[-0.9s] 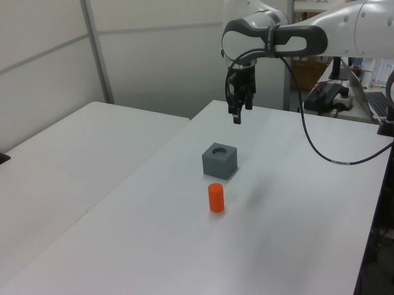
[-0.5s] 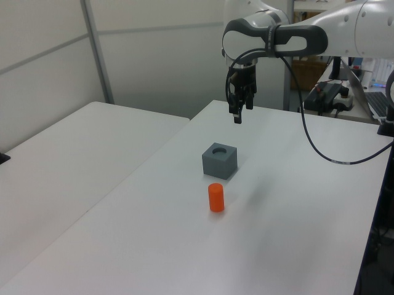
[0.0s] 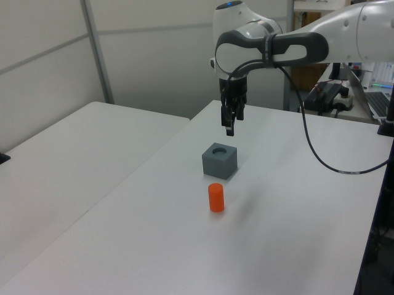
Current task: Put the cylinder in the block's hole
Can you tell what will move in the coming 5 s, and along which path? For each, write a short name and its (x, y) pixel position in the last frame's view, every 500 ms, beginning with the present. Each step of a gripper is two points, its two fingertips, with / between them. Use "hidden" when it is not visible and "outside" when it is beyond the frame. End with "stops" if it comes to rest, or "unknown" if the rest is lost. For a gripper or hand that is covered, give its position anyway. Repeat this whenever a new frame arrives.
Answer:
orange cylinder: (216, 198) (216, 198) (216, 198) (216, 198) (212, 192) (214, 148) (222, 140) (222, 144) stops
gripper: (240, 120)/(231, 135) (236, 143)/(229, 160) (221, 177)/(216, 196) (217, 184)/(213, 203) (212, 186)/(209, 196) (212, 137)/(206, 145) (226, 133)/(219, 140) (223, 135)/(217, 142) (229, 123)/(217, 135) (236, 111)/(224, 123) (238, 112)/(226, 124)

